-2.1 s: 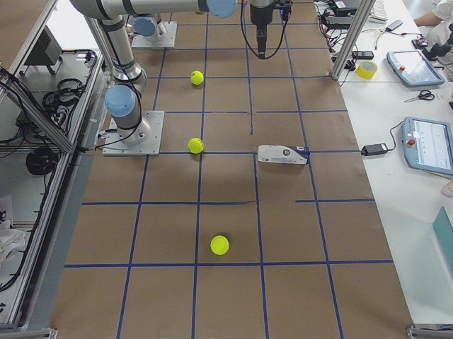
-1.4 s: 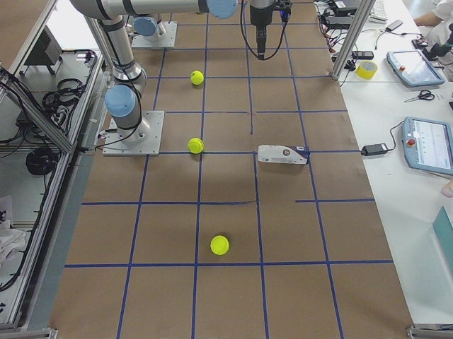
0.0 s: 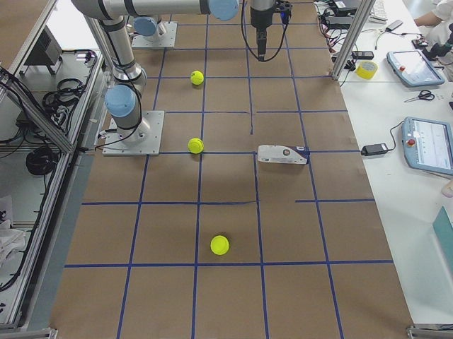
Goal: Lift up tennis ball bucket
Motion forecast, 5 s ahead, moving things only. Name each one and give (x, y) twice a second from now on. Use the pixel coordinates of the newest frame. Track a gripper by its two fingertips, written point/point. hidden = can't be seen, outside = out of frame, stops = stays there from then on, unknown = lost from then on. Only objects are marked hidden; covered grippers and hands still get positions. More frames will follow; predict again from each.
white tennis ball can: (283, 155) (283, 155) (283, 155) (283, 155) (283, 155) (284, 153) (285, 149) (286, 145) (287, 134) (287, 105) (283, 80)
robot's right gripper: (261, 46)/(261, 60) (262, 52)/(262, 66) (274, 85)/(273, 100) (283, 124)/(282, 140) (285, 141)/(285, 157) (282, 149)/(283, 164) (281, 152)/(282, 164) (281, 151)/(283, 162) (284, 132)/(289, 143) (281, 95)/(291, 102) (273, 72)/(286, 72)

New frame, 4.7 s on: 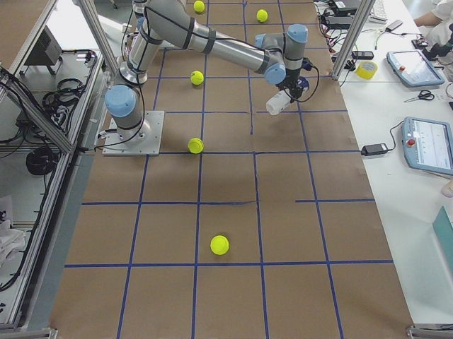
white tennis ball can: (287, 96) (281, 72) (277, 61) (272, 59) stops
robot's left gripper: outside outside outside outside outside outside outside (260, 7)/(265, 9) (262, 25)/(268, 25) (264, 37)/(271, 35) (265, 43)/(272, 40)
robot's right gripper: (278, 85)/(290, 89) (273, 68)/(285, 67) (269, 61)/(280, 58) (265, 63)/(278, 59) (263, 59)/(278, 54) (271, 46)/(287, 40) (280, 42)/(300, 37) (269, 34)/(287, 37) (256, 31)/(266, 40) (249, 30)/(255, 42) (253, 33)/(254, 47)

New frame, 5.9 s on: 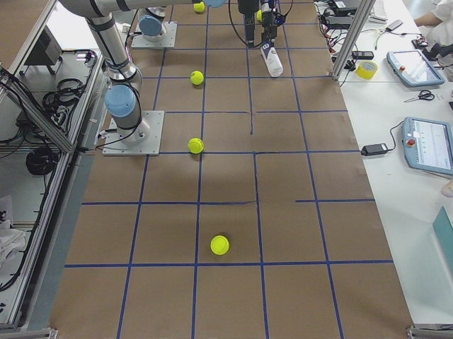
white tennis ball can: (271, 59) (273, 56) (277, 48) (278, 41) (277, 38) (276, 39) stops
robot's left gripper: (265, 50)/(271, 47) (269, 48)/(271, 48) (279, 34)/(280, 34) (281, 28)/(281, 28) (278, 29)/(278, 29) (273, 34)/(273, 34) (270, 29)/(272, 36) (268, 14)/(271, 23) outside/(264, 1) outside outside

